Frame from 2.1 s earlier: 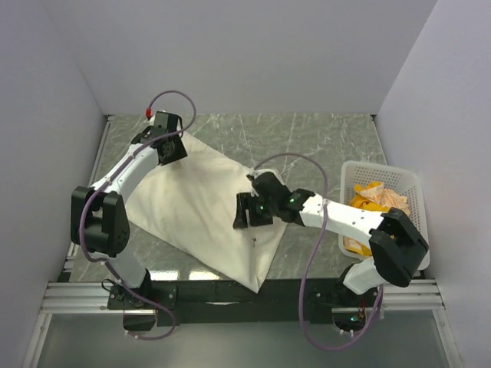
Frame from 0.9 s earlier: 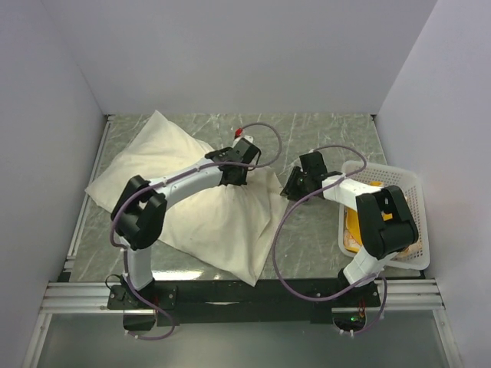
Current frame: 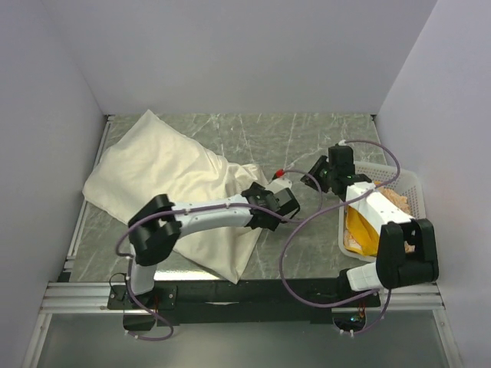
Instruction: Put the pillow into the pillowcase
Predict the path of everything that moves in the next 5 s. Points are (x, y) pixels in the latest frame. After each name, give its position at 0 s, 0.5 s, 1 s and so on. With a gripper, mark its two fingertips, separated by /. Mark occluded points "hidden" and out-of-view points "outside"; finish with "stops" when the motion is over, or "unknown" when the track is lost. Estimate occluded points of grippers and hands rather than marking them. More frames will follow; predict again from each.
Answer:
robot's left gripper: (246, 206)/(266, 218) (247, 211)/(247, 212) (240, 178)/(240, 178) (235, 177)/(235, 177) (234, 175)/(234, 175) (238, 173)/(238, 173) (240, 178)/(240, 178) (238, 182)/(238, 182) (232, 180)/(232, 180) (227, 182)/(227, 182) (224, 184)/(224, 184)
robot's right gripper: (301, 179)/(305, 182) (301, 185)/(304, 187) (278, 186)/(283, 188) (253, 186)/(270, 187) (258, 189)/(276, 189) (250, 188)/(267, 186) (268, 164)/(268, 164) (278, 200)/(288, 202) (237, 220)/(249, 218) (231, 225)/(231, 225) (247, 224)/(247, 224)

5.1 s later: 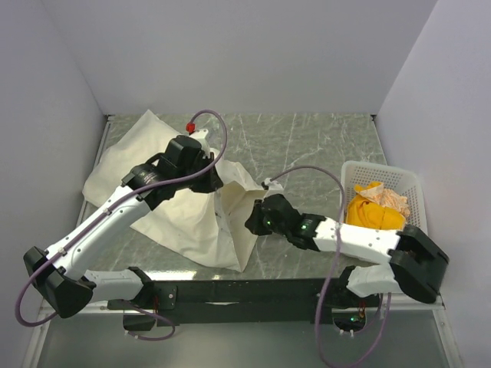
cream pillowcase with pillow inside: (178, 190) (177, 190) (177, 190) (177, 191) (177, 191) (177, 191) (176, 190) (177, 191) (184, 194) (191, 196) (196, 196)
robot's left gripper: (222, 184)/(222, 184) (222, 184)/(222, 184) (224, 182)/(224, 182) (228, 182)/(228, 182) (235, 197)/(246, 198) (219, 244)/(238, 243) (217, 263)/(241, 259) (228, 262)/(237, 261) (231, 278)/(231, 278) (237, 291)/(251, 292) (232, 283)/(255, 283)
robot's right gripper: (245, 223)/(248, 223) (233, 205)/(249, 204) (238, 205)/(243, 204) (262, 216)/(262, 216) (279, 192)/(291, 196) (261, 187)/(273, 193) (250, 185)/(260, 196) (250, 194)/(251, 196) (293, 170)/(293, 170) (302, 175)/(302, 175) (311, 169)/(311, 169)

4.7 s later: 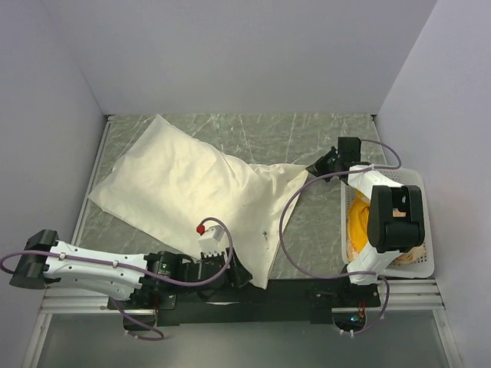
cream pillowcase with pillow inside: (195, 197) (197, 195) (199, 193) (202, 190) (206, 170) (214, 160) (221, 192) (170, 160) (186, 173) (196, 186) (206, 195)
robot's left gripper: (235, 278)/(251, 276) (249, 282)/(274, 283) (265, 273)/(265, 273) (222, 239)/(222, 239) (143, 112)/(143, 112) (244, 165)/(244, 165) (188, 173)/(188, 173) (192, 179)/(192, 179) (214, 243)/(214, 243) (255, 286)/(255, 286) (264, 299)/(282, 305)
robot's right gripper: (308, 169)/(308, 169) (311, 170)/(311, 170) (310, 163)/(310, 163) (315, 159)/(315, 159) (276, 37)/(276, 37) (300, 91)/(300, 91) (266, 141)/(266, 141) (259, 143)/(259, 143) (298, 165)/(298, 165) (310, 175)/(310, 175) (323, 154)/(338, 163)

